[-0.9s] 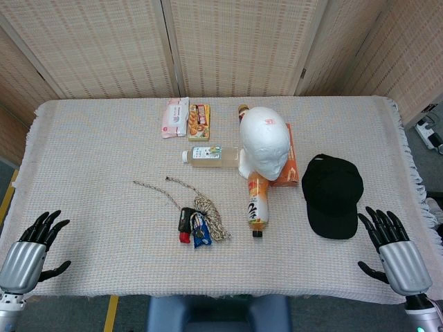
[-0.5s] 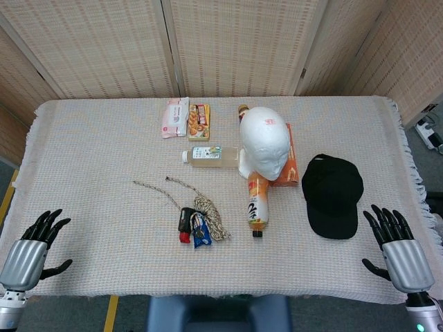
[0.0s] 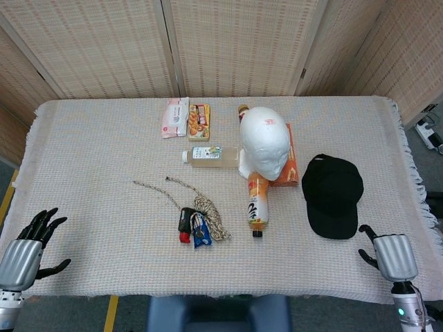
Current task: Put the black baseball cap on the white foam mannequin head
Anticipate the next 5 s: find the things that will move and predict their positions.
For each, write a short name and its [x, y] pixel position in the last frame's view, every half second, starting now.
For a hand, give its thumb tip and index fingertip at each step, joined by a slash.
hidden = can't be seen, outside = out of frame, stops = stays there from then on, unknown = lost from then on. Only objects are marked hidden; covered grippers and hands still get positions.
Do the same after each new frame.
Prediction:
black baseball cap: [332, 196] [332, 196] [332, 196] [332, 196] [332, 195] [332, 194] [332, 190] [332, 184] [338, 175] [345, 149] [326, 120]
left robot hand: [70, 260]/[66, 218] [73, 262]/[69, 220] [72, 262]/[68, 220] [71, 261]/[67, 220] [68, 260]/[63, 219] [67, 259]/[61, 219] [65, 257]/[59, 219] stops
right robot hand: [359, 250]/[360, 230] [352, 249]/[355, 234] [345, 247]/[349, 232] [341, 243]/[345, 228] [338, 237]/[343, 224] [337, 233]/[342, 218] [337, 228]/[343, 212] [341, 222]/[347, 206] [351, 212]/[354, 200] [358, 189]/[361, 178] [341, 160]/[344, 149]

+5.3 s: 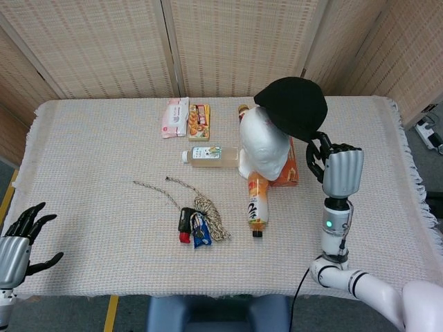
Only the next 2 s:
black baseball cap: [293, 107] [270, 128] [269, 136] stops
left robot hand: [62, 253]/[56, 216] [60, 253]/[53, 215] [61, 253]/[54, 215] [64, 256]/[59, 218] [67, 260]/[65, 221]
right robot hand: [311, 142]/[312, 136] [281, 165]/[283, 153] [290, 176]/[297, 147] [328, 208]/[337, 166] [371, 245]/[383, 198]

